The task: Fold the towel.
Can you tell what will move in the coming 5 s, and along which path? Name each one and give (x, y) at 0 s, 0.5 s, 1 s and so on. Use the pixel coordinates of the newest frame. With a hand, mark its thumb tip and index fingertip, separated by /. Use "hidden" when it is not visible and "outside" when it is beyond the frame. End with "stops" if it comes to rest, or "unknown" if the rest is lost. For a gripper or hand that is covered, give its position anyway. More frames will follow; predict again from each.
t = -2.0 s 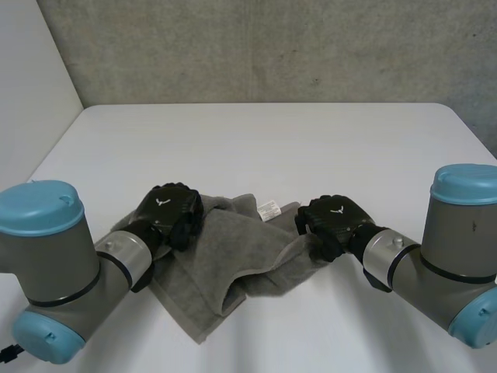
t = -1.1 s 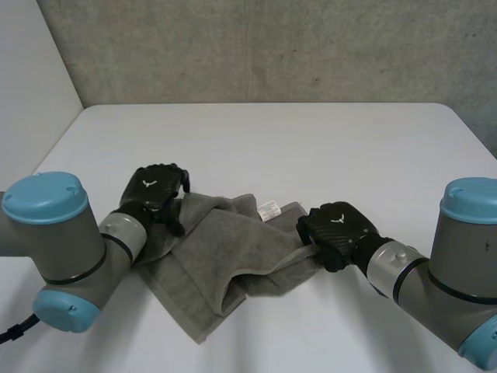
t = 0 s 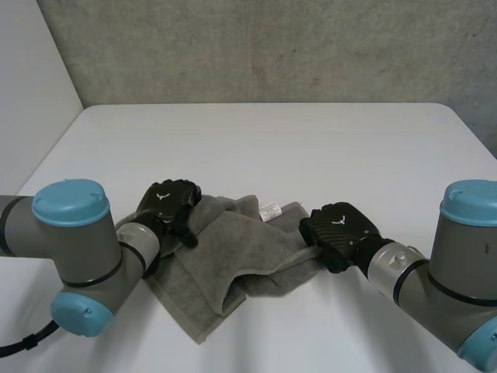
gray towel: (221, 255) (225, 253) (237, 101) (245, 144) (272, 214) (297, 241) (306, 253) (305, 253) (301, 249) (292, 238) (283, 221)
left robot hand: (193, 245)/(196, 210) (178, 214)/(185, 194) (159, 47)/(165, 33) (151, 127)/(161, 109) (165, 214)/(179, 190) (179, 234)/(195, 209) (187, 246)/(203, 221) (187, 244)/(202, 219) (182, 239)/(196, 215) (180, 228)/(194, 205) (169, 194)/(183, 175)
right robot hand: (327, 263)/(311, 246) (332, 243)/(317, 225) (356, 11)/(338, 2) (322, 193)/(303, 177) (371, 256)/(352, 241) (347, 235)/(299, 195) (303, 221)/(257, 180) (277, 203)/(251, 182) (273, 200)/(247, 176) (281, 190)/(263, 176) (320, 171)/(299, 161)

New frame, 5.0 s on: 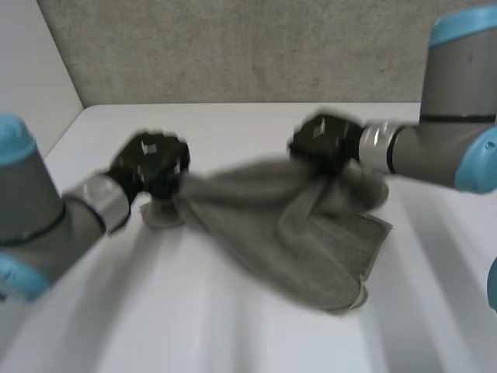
gray towel: (283, 221) (206, 27) (250, 177) (270, 185) (287, 187) (286, 190) (286, 191) (287, 189) (280, 198) (268, 74) (247, 128)
left robot hand: (169, 194)/(183, 175) outside (169, 224)/(185, 171) (171, 223)/(187, 175) (173, 232)/(189, 188) (171, 234)/(188, 191) (171, 224)/(186, 188) (170, 214)/(182, 196) (135, 185)/(145, 169) (92, 27)/(101, 12) (100, 94)/(110, 78)
right robot hand: (320, 171)/(299, 161) outside (332, 197)/(310, 182) (358, 193)/(334, 173) (394, 174)/(371, 155) (394, 184)/(370, 163) (392, 190)/(368, 170) (392, 193)/(369, 172) (394, 209)/(369, 192) (419, 8)/(404, 0) (374, 148)/(351, 129)

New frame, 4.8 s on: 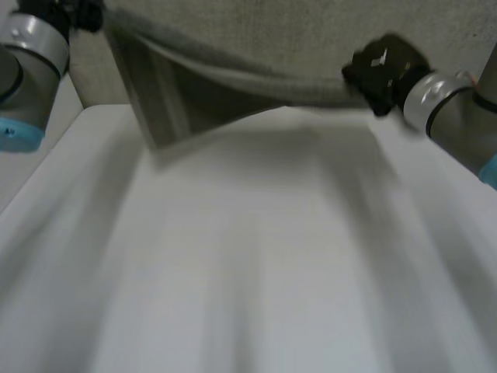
gray towel: (237, 89) (262, 186) (257, 111) (252, 35) (252, 158) (254, 191) (257, 201) (259, 210) (260, 204) (265, 186) (272, 218)
left robot hand: (92, 28)/(102, 14) (112, 192)/(122, 173) outside outside (132, 183)/(142, 166) (126, 197)/(136, 179) (117, 215)/(129, 195) (111, 228)/(123, 208) (105, 217)/(118, 195) (85, 180)/(95, 159) (100, 217)/(112, 201)
right robot hand: (374, 107)/(352, 89) (374, 208)/(351, 189) outside outside (342, 213)/(321, 199) (358, 222)/(335, 209) (378, 233)/(354, 221) (394, 243)/(370, 230) (410, 223)/(392, 206) (463, 151)/(447, 135) (452, 195)/(433, 180)

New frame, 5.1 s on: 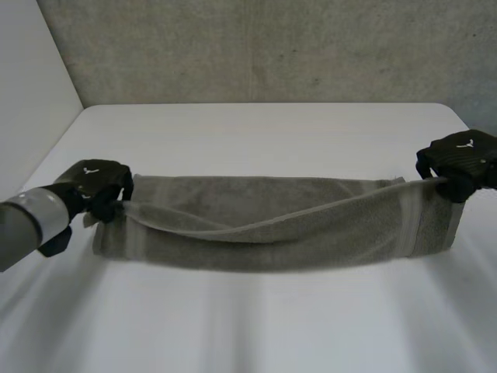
gray towel: (276, 221) (272, 203) (272, 207) (272, 207) (293, 208) (315, 210) (294, 216) (281, 220) (271, 220) (247, 219) (250, 221)
left robot hand: (113, 214)/(126, 200) (134, 177)/(142, 164) (147, 186)/(159, 142) (129, 225)/(145, 180) (125, 229)/(142, 180) (122, 232)/(138, 180) (134, 217)/(151, 163) (162, 219)/(182, 165) (189, 215)/(208, 160) (175, 163)/(183, 102) (229, 211)/(243, 154)
right robot hand: (444, 192)/(426, 178) (412, 169)/(401, 155) (412, 174)/(395, 122) (419, 219)/(390, 162) (451, 210)/(433, 173) (483, 200)/(476, 183) (362, 218)/(334, 183) (322, 240)/(290, 203) (338, 250)/(317, 226) (258, 235)/(231, 207) (316, 226)/(286, 162)

